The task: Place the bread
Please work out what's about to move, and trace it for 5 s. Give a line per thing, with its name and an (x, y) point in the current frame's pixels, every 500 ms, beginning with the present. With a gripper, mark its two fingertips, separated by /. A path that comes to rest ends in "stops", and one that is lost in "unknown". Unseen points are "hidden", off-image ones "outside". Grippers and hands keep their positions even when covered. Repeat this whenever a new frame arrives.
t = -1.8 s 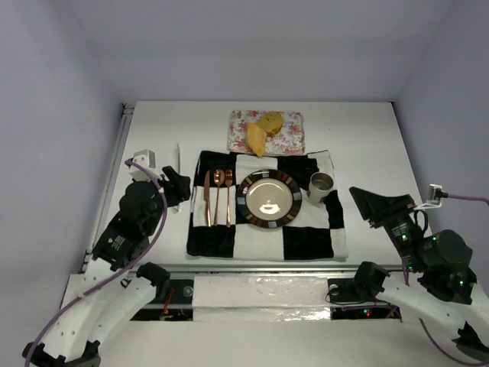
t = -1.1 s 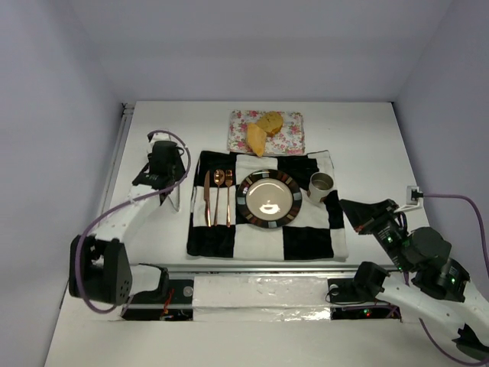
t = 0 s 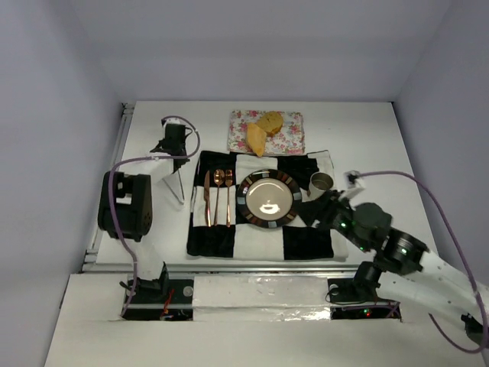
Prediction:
metal tongs: (172, 170) (193, 169) (208, 171) (210, 179) (211, 181) (217, 176) (233, 165) (263, 154) (271, 154) (273, 156) (279, 183)
oblong bread roll: (256, 138) (256, 138) (256, 138) (256, 138) (256, 138) (256, 138) (256, 138) (256, 138) (256, 138) (256, 138) (258, 157)
robot's left gripper: (176, 157)/(177, 157) (198, 131)/(199, 131) (209, 155)/(209, 155) (211, 162)/(210, 162) (212, 166)/(212, 166) (216, 171)/(212, 176) (209, 163)/(214, 175) (198, 177)/(214, 181) (188, 185)/(207, 191) stops
robot's right gripper: (291, 205)/(300, 205) (234, 198)/(247, 196) (213, 208)/(222, 203) (199, 208)/(205, 204) (198, 204)/(202, 201) (202, 196)/(206, 195) (222, 182)/(226, 183) (255, 169)/(263, 172) (268, 168)/(277, 172) (262, 170)/(268, 173) (275, 183)/(278, 184)

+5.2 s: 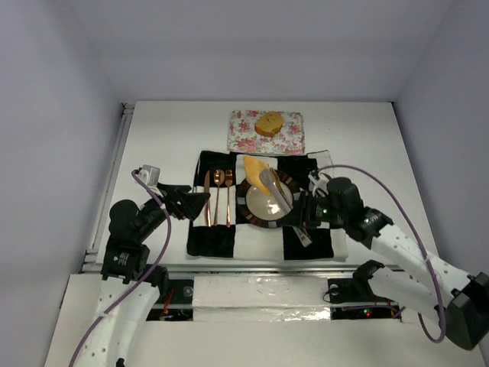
metal tongs: (283, 205) (282, 211) (283, 188) (285, 140) (284, 138) (284, 141) (297, 154) (309, 205) (306, 205) (303, 188) (320, 163)
oblong bread roll: (258, 174) (258, 196) (260, 203) stops
thick bread slice: (269, 124) (269, 124) (269, 124) (269, 124) (269, 124) (269, 124) (274, 126) (283, 180) (283, 193) (285, 195) (286, 196)
robot's right gripper: (280, 222)/(282, 222) (276, 241)/(282, 242) (273, 205)/(280, 208) (276, 149)/(282, 154) (276, 146)/(282, 150) (275, 152)/(277, 153) (286, 170)/(288, 171) (302, 222)/(304, 223) (299, 229)/(306, 231) (297, 204)/(304, 206) (320, 160)/(326, 163)

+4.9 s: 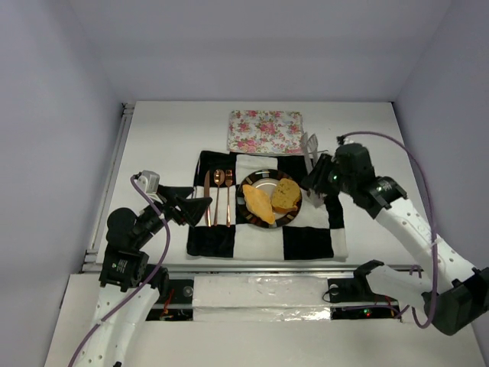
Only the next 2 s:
metal tongs: (313, 167) (339, 155) (354, 147) stops
robot's right gripper: (304, 181)/(310, 183) (342, 159)/(346, 163) (345, 156)/(356, 160) (347, 146)/(366, 154) (349, 159)/(349, 159)

